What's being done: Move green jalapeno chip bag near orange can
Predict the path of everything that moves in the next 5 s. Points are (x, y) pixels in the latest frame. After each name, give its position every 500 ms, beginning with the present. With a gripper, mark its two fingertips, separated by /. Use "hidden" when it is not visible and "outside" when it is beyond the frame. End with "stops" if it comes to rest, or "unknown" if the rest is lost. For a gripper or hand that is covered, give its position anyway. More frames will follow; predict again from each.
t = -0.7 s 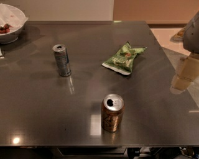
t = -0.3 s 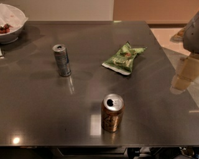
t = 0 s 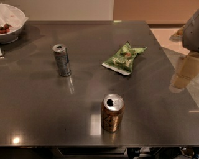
green jalapeno chip bag: (124, 59) (124, 59) (124, 59) (124, 59) (124, 59) (124, 59) (123, 58) (122, 58) (123, 60) (124, 63) (121, 70)
robot gripper with tan fingers: (175, 90)/(171, 39) (160, 80)/(159, 37) (149, 75)/(149, 37) (140, 73)/(139, 40) (132, 70)/(130, 43) (132, 70)/(130, 44) (131, 68)/(129, 49) (129, 64)/(128, 53) (128, 62)/(128, 54) (128, 63)/(128, 57) (127, 70)/(126, 64)

